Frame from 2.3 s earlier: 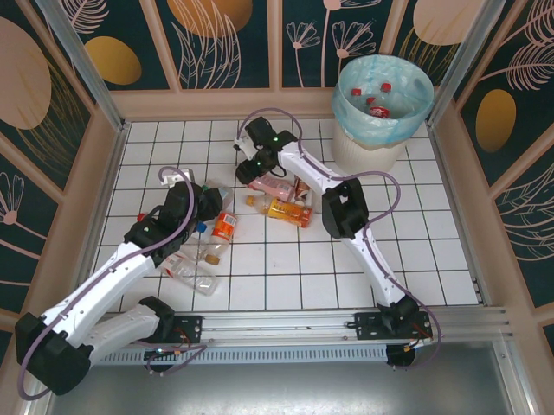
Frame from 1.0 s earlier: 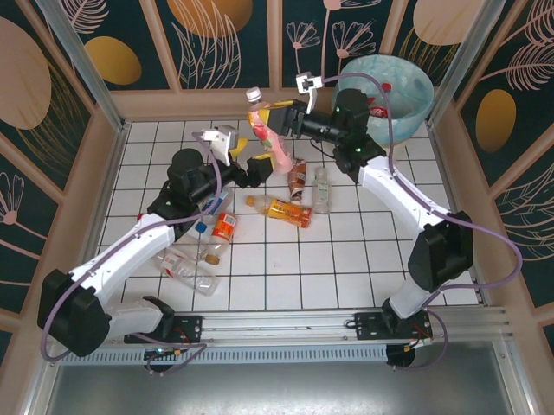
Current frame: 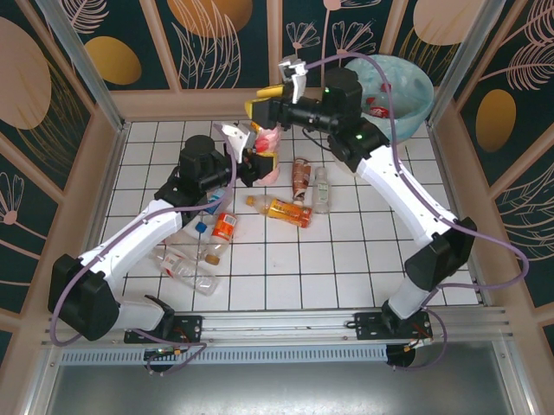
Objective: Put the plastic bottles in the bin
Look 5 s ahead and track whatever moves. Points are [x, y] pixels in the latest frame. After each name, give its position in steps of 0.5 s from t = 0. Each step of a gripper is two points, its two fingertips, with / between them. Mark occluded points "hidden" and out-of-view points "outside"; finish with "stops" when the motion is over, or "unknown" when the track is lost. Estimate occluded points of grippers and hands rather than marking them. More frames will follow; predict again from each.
pink drink bottle: [267, 145] [281, 127] [289, 116] hidden hidden hidden hidden hidden hidden hidden [366, 105]
robot's left gripper: [267, 147]/[275, 154] [260, 147]/[276, 160] [236, 131]/[264, 150] [232, 133]/[261, 151] [233, 137]/[261, 155] [231, 143]/[260, 160] [232, 144]/[260, 162] [233, 145]/[261, 163] [234, 147]/[261, 165] [231, 147]/[259, 162] [210, 168]/[238, 167]
robot's right gripper: [247, 105]/[258, 95] [248, 105]/[255, 101] [331, 43]/[343, 41] [355, 24]/[368, 24] [364, 15]/[376, 14] [362, 60]/[372, 59] [363, 82]/[373, 83] [370, 92]/[382, 95] [359, 75]/[376, 79] [359, 79]/[372, 82] [263, 101]/[281, 93]

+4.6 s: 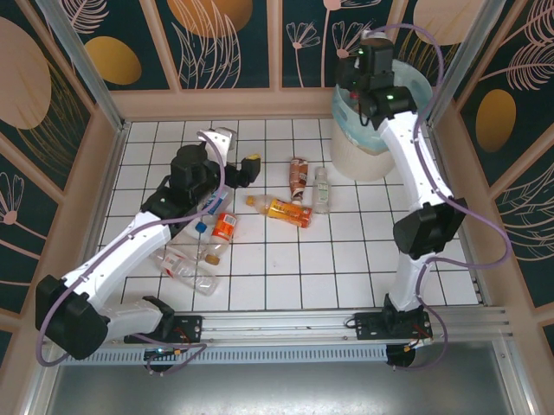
yellow-orange juice bottle: [281, 210] [281, 210] [281, 210] [281, 210] [282, 210] [288, 203] [311, 161] [334, 119] [356, 94] [377, 95] [381, 94]
robot's left gripper: [226, 144]/[256, 156] [205, 187]/[233, 185] [196, 216]/[223, 211] [196, 220]/[223, 215] [195, 221]/[223, 216] [196, 219]/[223, 216] [196, 199]/[225, 196] [203, 135]/[234, 135] [257, 99]/[282, 106] [272, 110]/[295, 118] [273, 110]/[295, 118]
robot's right gripper: [345, 66]/[363, 69] [247, 127]/[263, 118] [235, 199]/[247, 189] [242, 204]/[253, 194] [245, 210]/[256, 200] [249, 206]/[256, 200] [247, 198]/[253, 192] [262, 115]/[271, 111] [367, 31]/[380, 30] [383, 39]/[395, 40] [392, 34]/[402, 36]

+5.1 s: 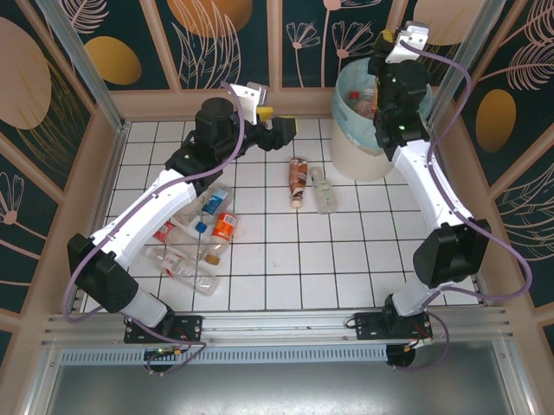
pink drink bottle: [366, 105] [366, 105] [366, 105] [366, 105] [366, 105] hidden [366, 106] [365, 106] [360, 105] [347, 105] [343, 104]
yellow-orange juice bottle: [381, 93] hidden hidden hidden [380, 113] hidden hidden hidden [388, 115] hidden hidden
robot's left gripper: [272, 110]/[295, 118] [271, 113]/[294, 121] [271, 117]/[294, 124] [270, 121]/[293, 128] [269, 122]/[291, 129] [268, 122]/[291, 129] [268, 122]/[291, 129] [268, 125]/[291, 132] stops
robot's right gripper: [390, 32]/[401, 34] [382, 61]/[392, 62] [388, 75]/[398, 77] [391, 90]/[399, 93] [391, 84]/[399, 86] [382, 87]/[391, 89] [401, 92]/[410, 95] [399, 85]/[406, 88] [392, 83]/[399, 86] [358, 100]/[365, 102] [348, 103]/[363, 107]

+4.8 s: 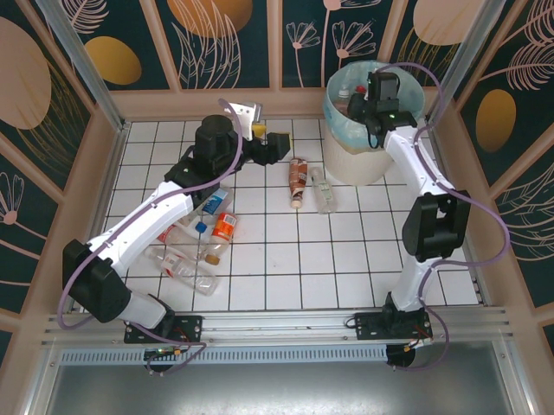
clear cola bottle with red cap: [171, 234] [171, 234] [171, 234] [171, 234] [171, 234] [171, 234] [171, 234] [166, 225] [160, 215] [157, 199] [157, 173]
robot's left gripper: [266, 128]/[288, 135] [257, 126]/[282, 133] [225, 126]/[255, 128] [163, 174]/[188, 163] [121, 218]/[132, 198] [134, 229]/[142, 211] [141, 230]/[147, 215] [142, 217]/[144, 211] [127, 196]/[129, 190] [113, 180]/[116, 174] [100, 132]/[106, 128]
robot's right gripper: [356, 103]/[365, 106] [342, 88]/[360, 91] [294, 88]/[312, 86] [233, 179]/[245, 169] [206, 198]/[216, 190] [223, 201]/[233, 194] [232, 197]/[241, 190] [232, 196]/[242, 190] [234, 192]/[244, 185] [233, 189]/[243, 183] [233, 172]/[243, 166]

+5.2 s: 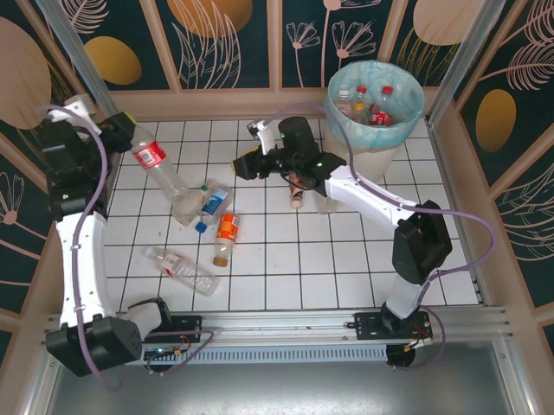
clear cola bottle with red cap: [157, 164] [211, 165] [231, 169] [236, 169] [248, 148] [274, 104] hidden hidden [381, 118] [387, 115] [392, 112]
robot's left gripper: [118, 117]/[125, 114] [213, 114]/[219, 116] [226, 113]/[232, 116] [236, 118]/[240, 122] [225, 107]/[239, 116] [171, 83]/[196, 93] [188, 102]/[211, 110] [192, 108]/[215, 114] stops
robot's right gripper: [232, 164]/[242, 158] [228, 151]/[235, 138] [232, 145]/[238, 133] [221, 154]/[230, 138] [222, 143]/[229, 133] [308, 32]/[328, 25] [357, 64]/[375, 60] [374, 97]/[391, 98] [371, 96]/[395, 98] [378, 66]/[400, 68] [375, 67]/[393, 69]

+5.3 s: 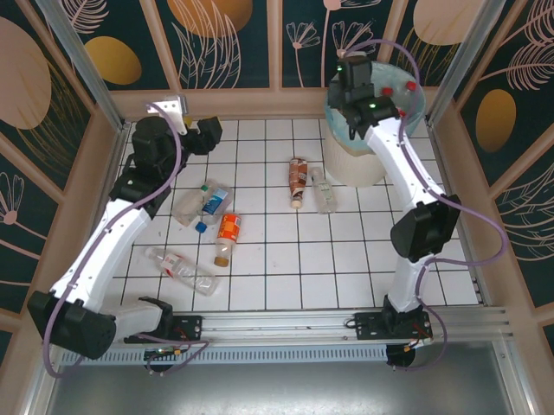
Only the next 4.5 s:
clear bottle with white cap and red-white label: [183, 270] [183, 270] [183, 270] [183, 270] [183, 265] [197, 219] [254, 144] [266, 152] [267, 148] [297, 98]
robot's left gripper: [190, 119]/[214, 118] [139, 139]/[162, 128] [71, 180]/[89, 159] [80, 184]/[99, 164] [86, 185]/[104, 165] [78, 155]/[96, 137] [169, 98]/[187, 95] [234, 103]/[247, 103] [240, 106]/[245, 105] [263, 57]/[265, 57]
robot's right gripper: [338, 88]/[355, 88] [233, 166]/[248, 153] [165, 234]/[178, 215] [168, 265]/[180, 243] [176, 279]/[186, 258] [176, 232]/[186, 220] [245, 146]/[258, 137] [250, 154]/[261, 145] [249, 154]/[259, 144] [275, 128]/[301, 114]

